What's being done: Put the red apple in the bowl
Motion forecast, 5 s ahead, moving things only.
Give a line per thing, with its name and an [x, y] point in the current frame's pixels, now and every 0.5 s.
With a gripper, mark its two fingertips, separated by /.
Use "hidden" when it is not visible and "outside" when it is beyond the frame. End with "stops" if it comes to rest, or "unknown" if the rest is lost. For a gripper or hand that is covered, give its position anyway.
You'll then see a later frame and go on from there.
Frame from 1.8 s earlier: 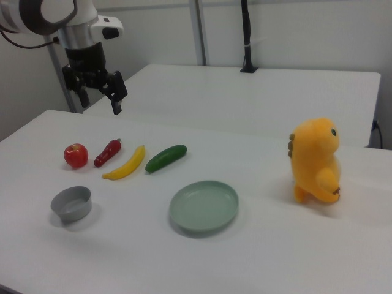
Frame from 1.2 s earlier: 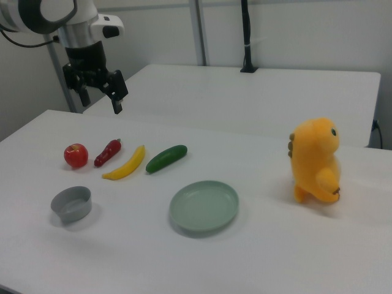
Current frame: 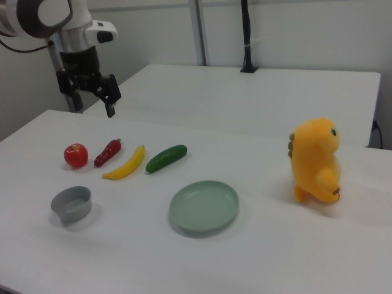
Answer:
red apple: [76, 156] [76, 156] [76, 156] [76, 156] [76, 156] [76, 156] [76, 156] [76, 156] [76, 156] [73, 149] [66, 129]
gripper: [112, 116]/[83, 110] [103, 110]/[73, 105] [81, 93]/[55, 87] [78, 102]/[56, 94] [76, 125]/[56, 118] [81, 135]/[62, 129] [83, 145]/[65, 139] [85, 151]/[67, 146] [86, 155]/[69, 153] [84, 155]/[69, 153] [84, 134]/[69, 132]

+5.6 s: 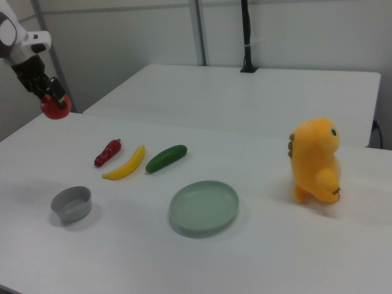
red apple: [56, 105] [55, 133] [55, 161] [59, 182] [70, 189] [71, 193] [70, 196] [69, 198] stops
gripper: [65, 107]/[49, 103] [53, 127]/[33, 124] [62, 160]/[39, 158] [70, 187]/[49, 184] [82, 189]/[61, 186] [82, 194]/[62, 190] [84, 191]/[59, 187] [82, 165]/[58, 158] [77, 131]/[56, 123] [96, 118]/[75, 107] [117, 113]/[90, 105]

